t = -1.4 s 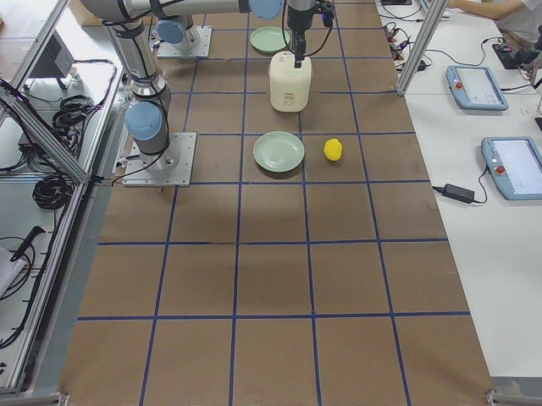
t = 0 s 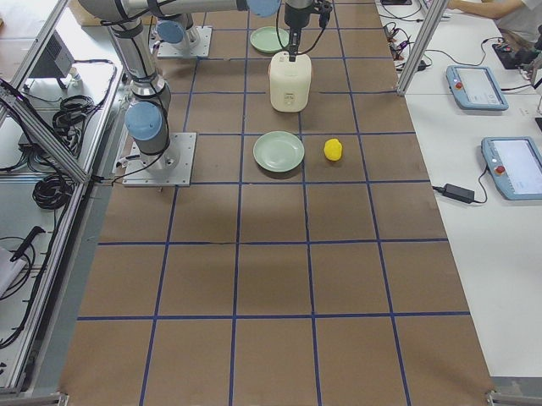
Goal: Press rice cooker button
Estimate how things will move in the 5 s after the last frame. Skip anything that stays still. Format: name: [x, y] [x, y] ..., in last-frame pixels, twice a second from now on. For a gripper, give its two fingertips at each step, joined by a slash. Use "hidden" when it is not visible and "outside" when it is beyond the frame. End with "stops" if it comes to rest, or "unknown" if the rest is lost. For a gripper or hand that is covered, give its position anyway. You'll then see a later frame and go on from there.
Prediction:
robot gripper: [292, 62]/[292, 60] [293, 58]/[293, 56] [294, 54]/[294, 52] [295, 57]/[295, 55] [295, 64]/[295, 63] [294, 70]/[294, 68] stops

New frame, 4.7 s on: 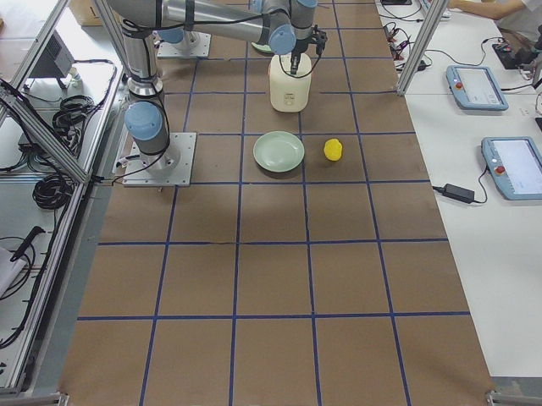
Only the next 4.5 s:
cream rice cooker lid: [290, 66] [290, 64] [291, 61] [291, 47] [292, 35] stops
robot gripper: [293, 74]/[293, 73] [293, 70]/[293, 68] [293, 66]/[293, 64] [297, 62]/[297, 60] stops

